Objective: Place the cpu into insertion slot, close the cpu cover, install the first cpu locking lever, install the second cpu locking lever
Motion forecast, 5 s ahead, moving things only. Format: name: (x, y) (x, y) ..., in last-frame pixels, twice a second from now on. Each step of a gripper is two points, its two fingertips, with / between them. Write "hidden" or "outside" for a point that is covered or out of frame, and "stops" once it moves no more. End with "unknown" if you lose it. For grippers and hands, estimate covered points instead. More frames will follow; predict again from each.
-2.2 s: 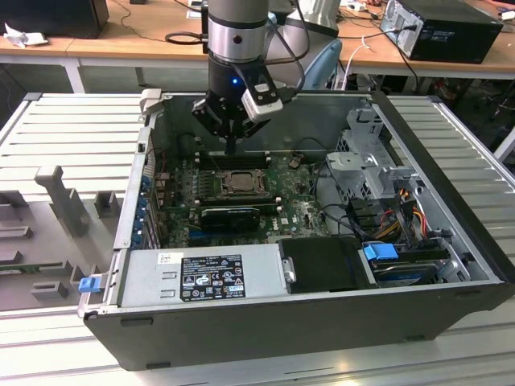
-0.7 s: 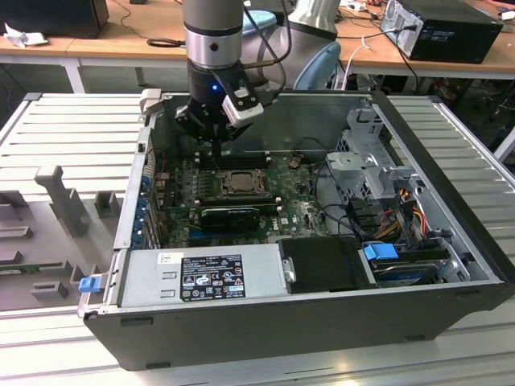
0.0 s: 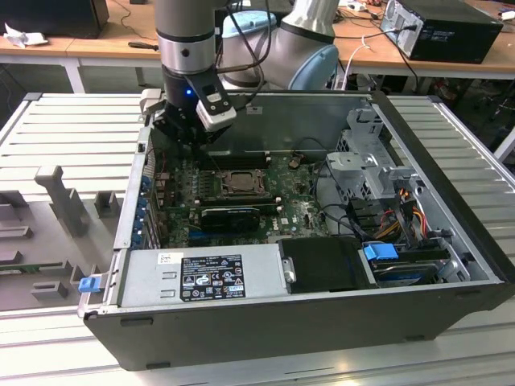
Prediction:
metal cpu locking lever: (212, 159) (212, 159) (213, 158) (214, 158) (216, 157) (217, 157) (220, 157) (224, 158) (229, 160) (233, 161) (237, 162)
gripper: (198, 161)/(198, 161) (197, 158)/(197, 158) (197, 155)/(197, 155) (199, 155)/(199, 155) (201, 155)/(201, 155) (205, 155)/(205, 155) (213, 155)/(212, 155) (222, 155)/(222, 155) (229, 155)/(229, 155) (238, 155)/(237, 155) (239, 151)/(239, 151)

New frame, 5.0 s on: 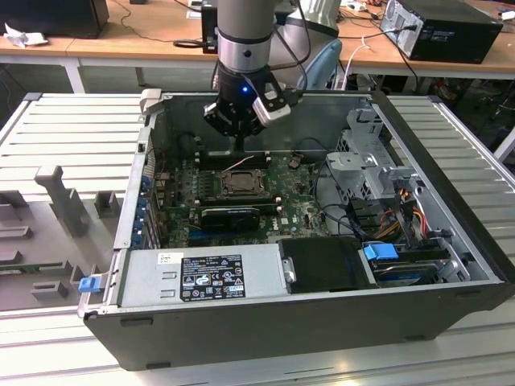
gripper: (239, 151)/(239, 151) (239, 154)/(239, 154) (241, 159)/(240, 159) (243, 159)/(242, 159) (245, 161)/(245, 161) (247, 163)/(247, 163) (248, 164)/(247, 164) (248, 166)/(248, 166) (248, 167)/(248, 167) stops

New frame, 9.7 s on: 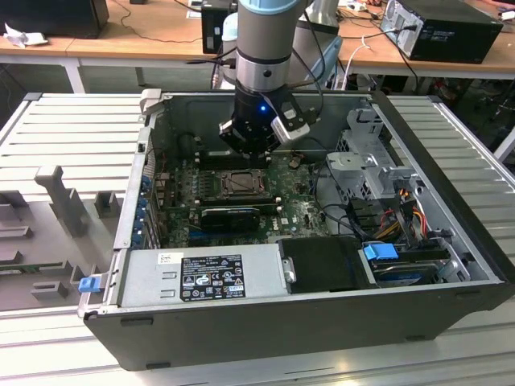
gripper: (253, 168)/(253, 168) (253, 166)/(253, 166) (254, 165)/(253, 165) (254, 170)/(254, 170) (255, 173)/(254, 173) (255, 175)/(254, 175) (254, 174)/(254, 174) (253, 181)/(253, 181) (251, 187)/(250, 187) (245, 188)/(245, 188) (238, 191)/(238, 191)

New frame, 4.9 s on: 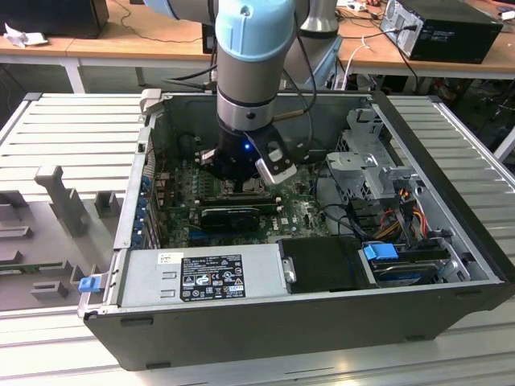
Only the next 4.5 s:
gripper: (239, 190)/(238, 190) (237, 193)/(237, 193) (236, 194)/(235, 194) (228, 195)/(228, 195) (224, 196)/(224, 196) (224, 197)/(223, 197) (223, 198)/(223, 198) (223, 199)/(223, 199) (222, 196)/(222, 196) (219, 196)/(219, 196)

